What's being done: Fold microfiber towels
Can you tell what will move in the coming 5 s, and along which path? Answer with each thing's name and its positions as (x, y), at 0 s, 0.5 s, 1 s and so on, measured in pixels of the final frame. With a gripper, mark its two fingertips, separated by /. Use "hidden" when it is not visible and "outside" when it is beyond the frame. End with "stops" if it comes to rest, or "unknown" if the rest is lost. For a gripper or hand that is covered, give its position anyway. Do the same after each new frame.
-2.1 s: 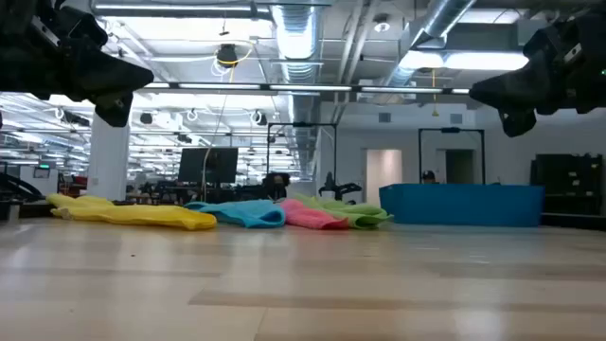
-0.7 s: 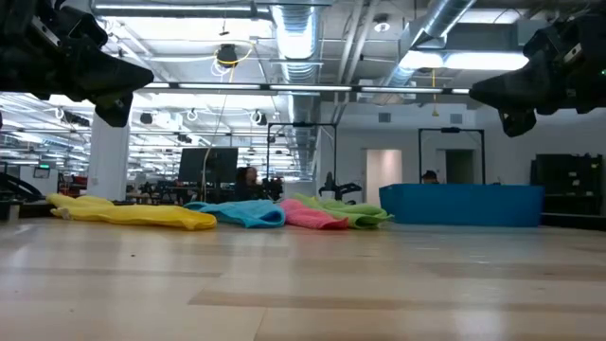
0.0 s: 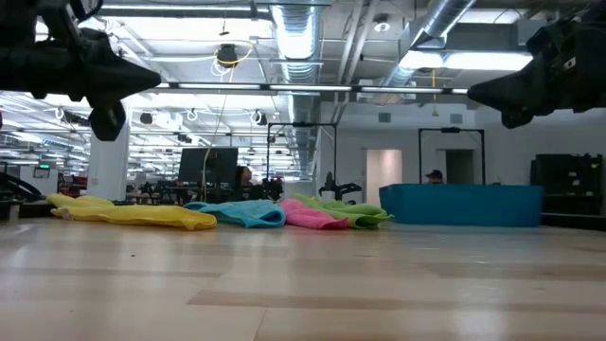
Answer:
green microfiber towel: (346, 212) (346, 212) (346, 212) (346, 212) (346, 212) (346, 212) (345, 212) (345, 183) (381, 191) (420, 199) (461, 204)
robot's left gripper: (160, 84)/(160, 82) (165, 86)/(166, 83) (159, 36)/(159, 32) (188, 22)/(189, 3) (199, 39)/(204, 18) (199, 43)/(204, 23) (198, 46)/(204, 26) (205, 54)/(212, 35) (252, 71)/(258, 51) (329, 89)/(332, 73) (367, 154)/(367, 146)
robot's right gripper: (471, 94)/(467, 98) (469, 80)/(466, 88) (466, 60)/(464, 71) (435, 41)/(435, 57) (395, 129)/(390, 138) (383, 219)/(373, 212) (380, 220)/(378, 217) (370, 131)/(370, 131) (420, 117)/(420, 117) (480, 163)/(479, 164) (570, 153)/(568, 155)

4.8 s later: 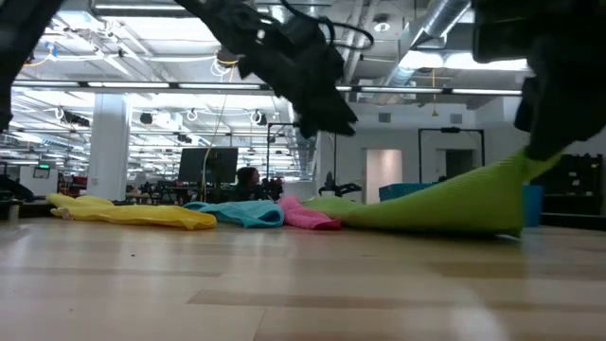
green microfiber towel: (447, 202) (489, 209) (501, 211) (502, 213) (502, 215) stops
robot's left gripper: (356, 137)/(357, 126) (387, 160)/(387, 156) (414, 149)/(410, 148) (401, 177)/(396, 178) (381, 212)/(381, 213) (383, 215)/(383, 215) (381, 215)/(381, 216) (380, 201)/(380, 201) (391, 189)/(391, 189) (390, 209)/(391, 212) (391, 215)/(391, 216)
robot's right gripper: (538, 155)/(537, 157) outside outside outside outside outside outside outside outside stops

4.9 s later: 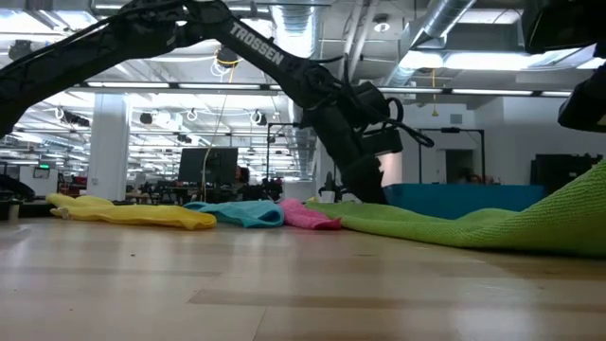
green microfiber towel: (500, 219) (500, 219) (488, 215) (453, 194) (440, 187) (419, 175) (395, 165) (378, 162) (385, 164) (414, 175) (444, 186)
robot's left gripper: (389, 217)/(390, 218) (390, 215)/(390, 215) (383, 171)/(383, 171) (335, 120)/(335, 120) (292, 99)/(292, 99) (286, 35)/(286, 35) (256, 8)/(256, 8) (156, 45)/(156, 45) outside outside (225, 8)/(225, 8)
robot's right gripper: outside outside outside (557, 144)/(555, 148) (550, 110)/(548, 116) (538, 86)/(536, 91) (591, 71)/(586, 76) outside outside (581, 61)/(578, 62) (493, 55)/(492, 55)

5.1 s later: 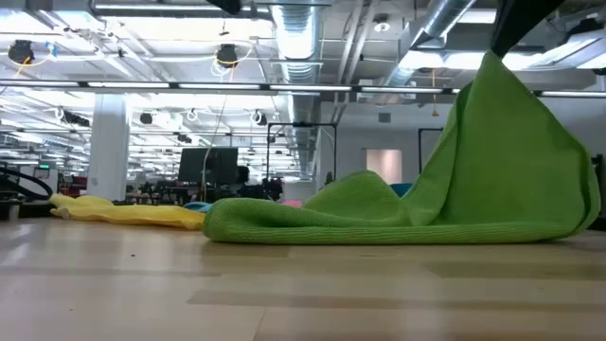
green microfiber towel: (443, 185) (447, 180) (447, 180) (447, 180) (447, 180) (440, 177) (367, 156) (333, 176) (297, 197) (275, 211) (277, 212)
robot's left gripper: (245, 17)/(246, 16) (302, 80)/(306, 64) (328, 152)/(328, 142) (325, 202)/(322, 196) (319, 210)/(317, 208) (287, 186)/(287, 186) (192, 81)/(192, 81) (125, 85)/(125, 84) (105, 87)/(105, 86) (110, 87)/(110, 87) (110, 87)/(110, 87)
robot's right gripper: (495, 54)/(494, 53) (498, 43)/(497, 43) (497, 40)/(496, 40) (499, 39)/(498, 40) (499, 39)/(497, 39) (494, 34)/(492, 35) (500, 0)/(498, 4) (585, 117)/(578, 119) outside outside/(569, 131) outside/(536, 284)

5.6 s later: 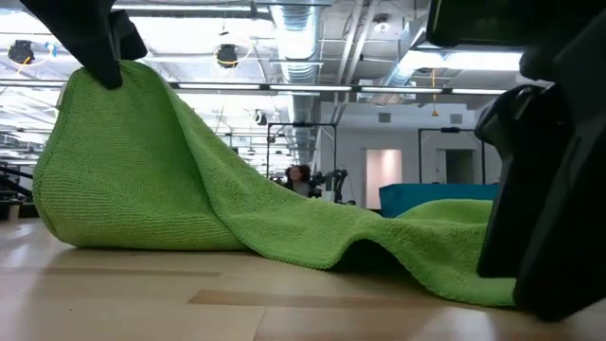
green microfiber towel: (279, 214) (320, 176) (317, 141) (280, 131) (290, 114) (283, 124) (282, 137) (289, 156) (296, 174) (295, 193) (291, 211)
robot's left gripper: (116, 87)/(116, 87) (103, 84)/(103, 84) (135, 27)/(135, 27) (178, 48)/(178, 48) (190, 33)/(190, 33) (169, 56)/(169, 56) (93, 72)/(93, 72) outside outside (23, 156)/(23, 156) (87, 161)/(87, 161)
robot's right gripper: outside/(502, 302) (584, 230)/(574, 229) (424, 2)/(424, 2) (411, 34)/(411, 34) (408, 37)/(408, 37) (414, 56)/(415, 56) (475, 44)/(475, 44) (597, 108)/(596, 110) outside (484, 151)/(484, 151) (475, 168)/(475, 168)

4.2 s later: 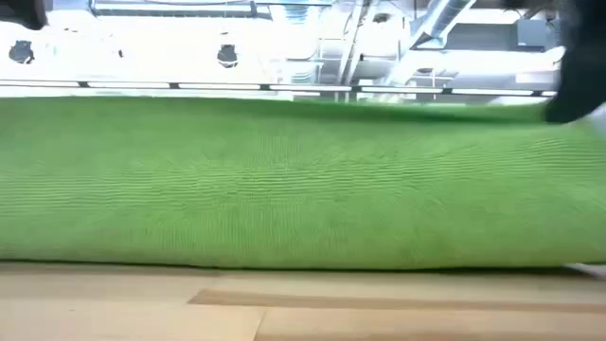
green microfiber towel: (298, 182) (294, 200) (289, 218) (284, 236) (284, 236) (284, 236) (286, 236) (297, 239) (304, 240) (305, 240) (299, 238)
robot's left gripper: outside (59, 158)/(59, 158) (100, 158)/(100, 158) (95, 161)/(91, 161) (136, 88)/(132, 64) (116, 152)/(112, 139) (102, 185)/(98, 175) (66, 241)/(61, 240) (57, 254)/(56, 254) (60, 253)/(60, 253) (61, 253)/(60, 253)
robot's right gripper: (554, 122)/(554, 124) (479, 161)/(480, 162) (474, 173)/(474, 173) (462, 174)/(466, 174) (515, 91)/(503, 109) (586, 207)/(574, 209) (558, 257)/(553, 253) (581, 260)/(578, 258) outside outside (580, 254)/(570, 247)

